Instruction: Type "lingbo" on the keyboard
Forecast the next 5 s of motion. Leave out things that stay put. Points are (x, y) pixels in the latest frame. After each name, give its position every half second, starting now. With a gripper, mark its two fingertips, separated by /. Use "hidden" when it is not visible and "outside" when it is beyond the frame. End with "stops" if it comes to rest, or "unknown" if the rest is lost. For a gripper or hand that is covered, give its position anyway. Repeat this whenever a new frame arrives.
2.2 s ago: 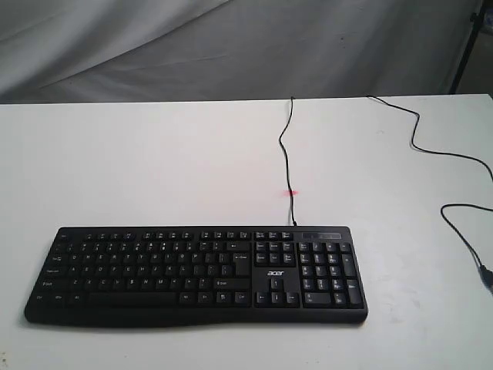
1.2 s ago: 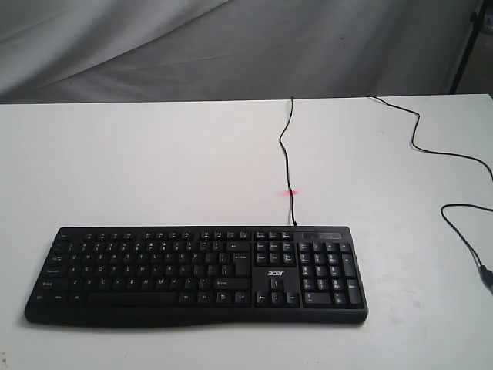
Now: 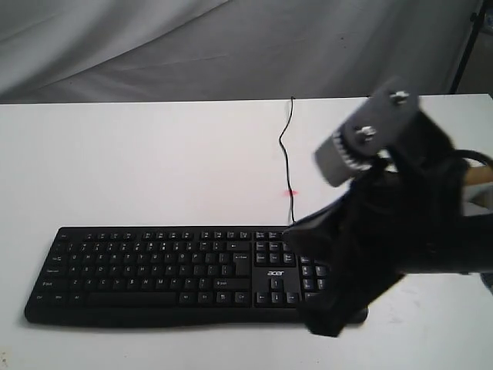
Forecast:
robot's right gripper: (293, 238)/(293, 238) (169, 218)/(169, 218) (157, 241)/(157, 241) (166, 241)/(166, 241) (172, 245)/(172, 245) (182, 262)/(182, 262) (176, 257)/(176, 257) (178, 261)/(178, 261) (179, 265)/(179, 265) (156, 241)/(156, 241) (163, 241)/(163, 241)

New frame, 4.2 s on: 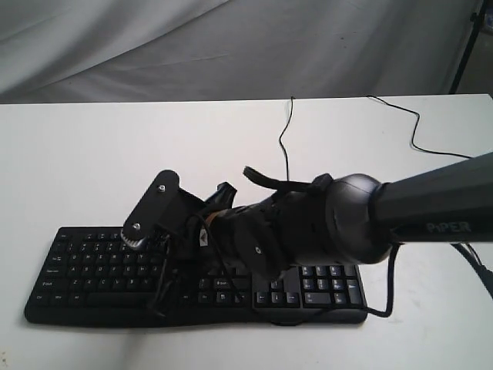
robot's right gripper: (167, 246)/(167, 246) (156, 242)/(156, 242) (163, 241)/(163, 241) (164, 243)/(164, 243) (167, 252)/(167, 252) (167, 252)/(167, 252) (168, 254)/(168, 254) (156, 246)/(156, 246) (135, 277)/(135, 277) (135, 278)/(135, 278) (137, 282)/(137, 282)

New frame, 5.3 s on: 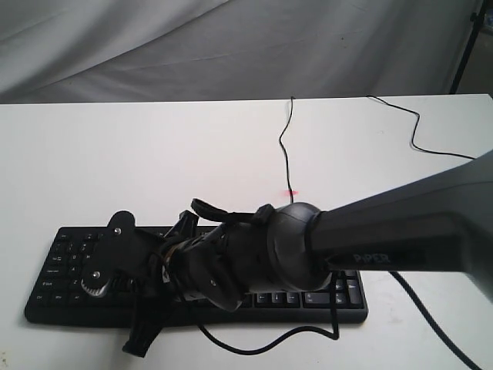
robot's right gripper: (139, 285)/(139, 285) (140, 282)/(140, 282) (143, 282)/(143, 282) (140, 277)/(140, 277) (108, 244)/(108, 244) (115, 258)/(115, 258) (120, 267)/(120, 267) (122, 270)/(122, 270) (116, 252)/(116, 252) (118, 268)/(118, 268) (121, 274)/(121, 274)

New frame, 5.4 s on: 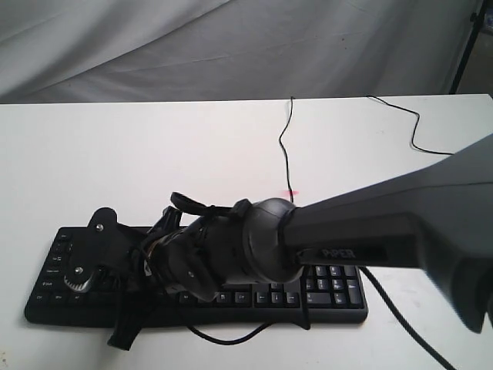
robot's right gripper: (125, 281)/(125, 281) (122, 275)/(122, 275) (140, 245)/(140, 245) (163, 243)/(163, 243) (179, 240)/(179, 240) (181, 248)/(181, 248) (179, 252)/(179, 252) (171, 228)/(171, 228) (197, 185)/(197, 185) (298, 222)/(298, 222) (309, 248)/(309, 248)

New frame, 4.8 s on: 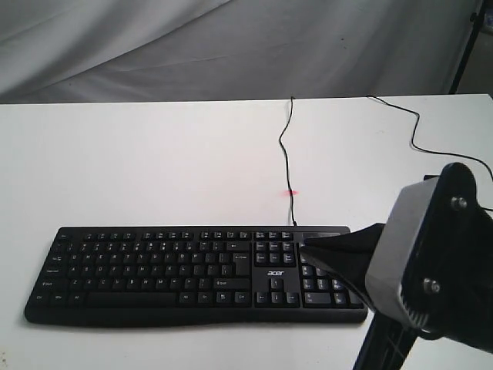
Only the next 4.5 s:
robot's right gripper: (309, 248)/(309, 248) (328, 231)/(328, 231) outside outside outside outside outside stops

